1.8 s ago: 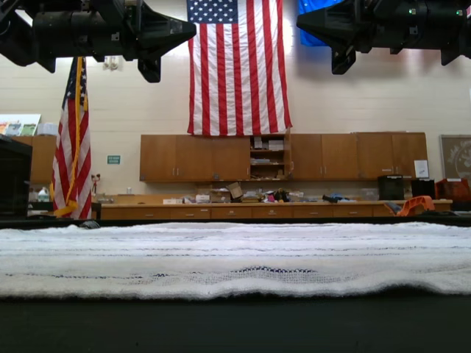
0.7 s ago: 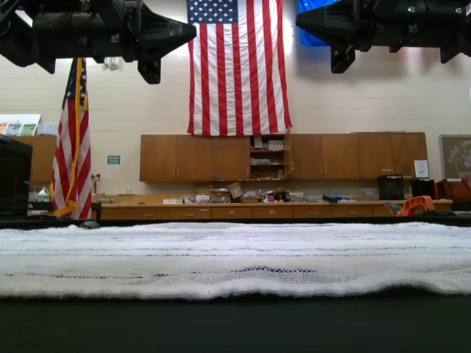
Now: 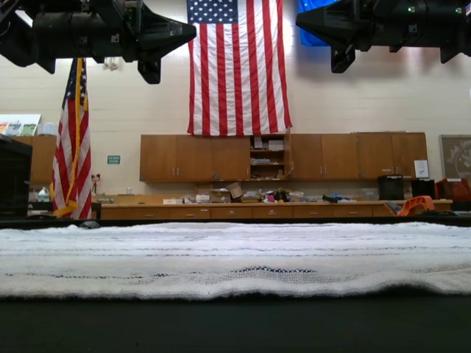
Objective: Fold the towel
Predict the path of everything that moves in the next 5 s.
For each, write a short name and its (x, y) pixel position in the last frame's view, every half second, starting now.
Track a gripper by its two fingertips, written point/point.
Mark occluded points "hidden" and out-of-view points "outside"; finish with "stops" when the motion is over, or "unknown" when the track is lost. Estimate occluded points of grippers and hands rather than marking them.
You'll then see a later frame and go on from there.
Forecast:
left gripper: (196, 33)/(196, 29) (196, 34)/(196, 30) (141, 112)/(143, 110) (91, 181)/(94, 180) (71, 207)/(84, 207) (57, 226)/(70, 226) (57, 227)/(70, 227) (62, 228)/(69, 228) (80, 215)/(83, 215) (113, 193)/(117, 192) (169, 175)/(172, 173)
right gripper: (296, 19)/(296, 23) (296, 19)/(296, 23) (296, 18)/(296, 22) (296, 18)/(296, 22) (297, 15)/(297, 20) (298, 13)/(298, 18) (298, 14)/(298, 18) (298, 14)/(298, 18) (298, 14)/(298, 18) (298, 14)/(298, 18) (302, 6)/(302, 8)

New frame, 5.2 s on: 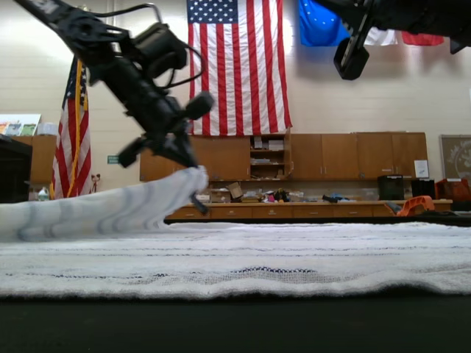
left gripper: (195, 169)/(199, 167) (293, 171)/(296, 168) (346, 170)/(350, 168) (356, 163)/(366, 156) (297, 159)/(318, 146) (260, 103)/(289, 82) (241, 75)/(274, 37) (199, 107)/(228, 76) (189, 116)/(218, 87) (185, 120)/(213, 92) (185, 120)/(213, 92)
right gripper: (305, 0)/(305, 1) outside outside outside outside (387, 131)/(389, 135) (387, 177)/(391, 181) (382, 204)/(404, 219) (378, 211)/(397, 222) (376, 215)/(394, 226) (370, 213)/(385, 222)

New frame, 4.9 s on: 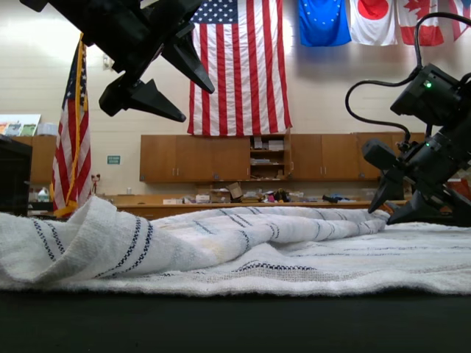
white striped towel: (234, 250) (234, 250) (242, 247) (280, 239) (310, 235) (326, 231) (335, 230) stops
left gripper: (185, 120)/(213, 92) (185, 120)/(213, 92) (185, 120)/(213, 92) (185, 120)/(213, 92) (185, 121)/(213, 92) (185, 121)/(213, 92) (185, 121)/(213, 92) (184, 122)/(211, 94) (170, 140)/(197, 119) (162, 163)/(188, 151) (150, 160)/(174, 149)
right gripper: (369, 213)/(387, 224) (373, 213)/(378, 215) (366, 184)/(370, 185) (388, 179)/(392, 180) (412, 202)/(416, 203) (418, 205)/(422, 206) (418, 207)/(426, 208) (402, 208)/(422, 214) (372, 179)/(389, 198) (319, 132)/(338, 164) (274, 163)/(288, 179)

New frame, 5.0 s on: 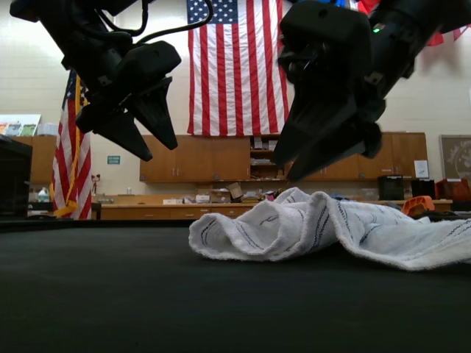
right gripper: (274, 163)/(288, 179) (260, 197)/(282, 206) (252, 207)/(273, 212) (247, 212)/(263, 214) (241, 216)/(253, 216) (231, 217)/(249, 219) (219, 218)/(246, 222) (223, 222)/(241, 225) (227, 224)/(235, 224) (229, 227)/(237, 228) (237, 236)/(244, 237)

